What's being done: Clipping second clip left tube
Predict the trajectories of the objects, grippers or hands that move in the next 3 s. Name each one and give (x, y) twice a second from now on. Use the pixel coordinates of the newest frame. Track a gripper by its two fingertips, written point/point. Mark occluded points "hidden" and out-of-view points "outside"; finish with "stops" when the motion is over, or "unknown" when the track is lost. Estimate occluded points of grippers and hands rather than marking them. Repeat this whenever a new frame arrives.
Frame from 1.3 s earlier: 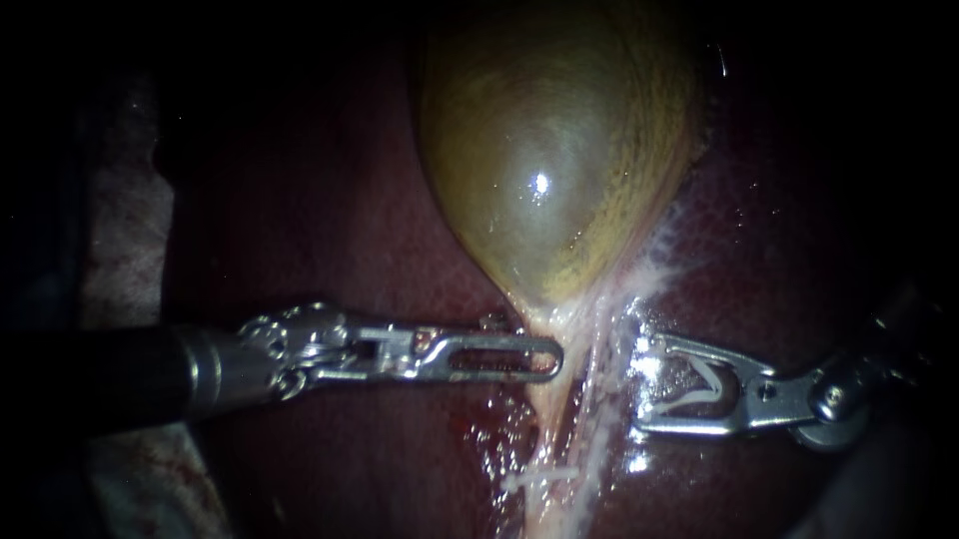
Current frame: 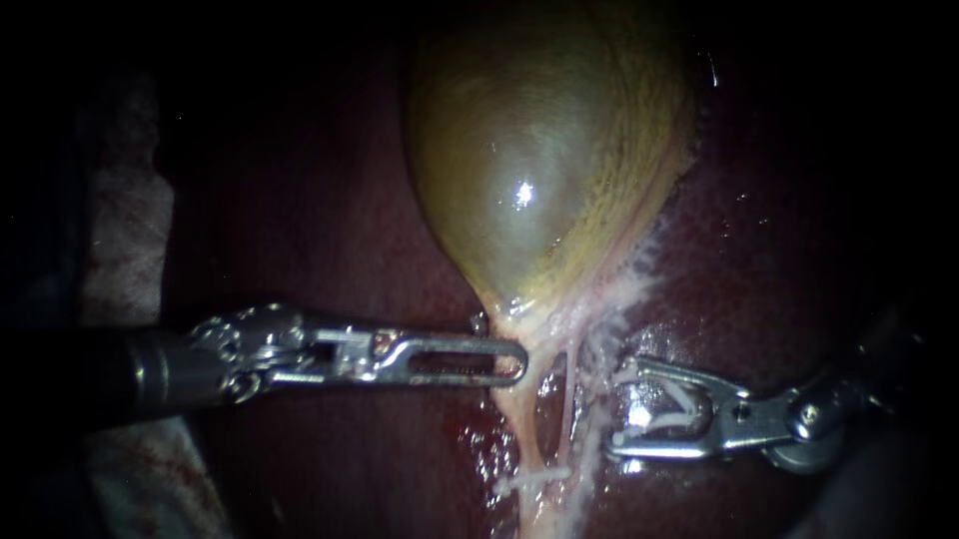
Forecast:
white surgical clip: (664, 407) (623, 440) (592, 440) (579, 441) (567, 446) (541, 454) (526, 459)
right gripper: (625, 362)/(610, 451) (587, 399)/(570, 483) (556, 406)/(541, 483) (546, 406)/(528, 480) (537, 411)/(516, 481) (511, 423)/(494, 488) (496, 434)/(484, 486)

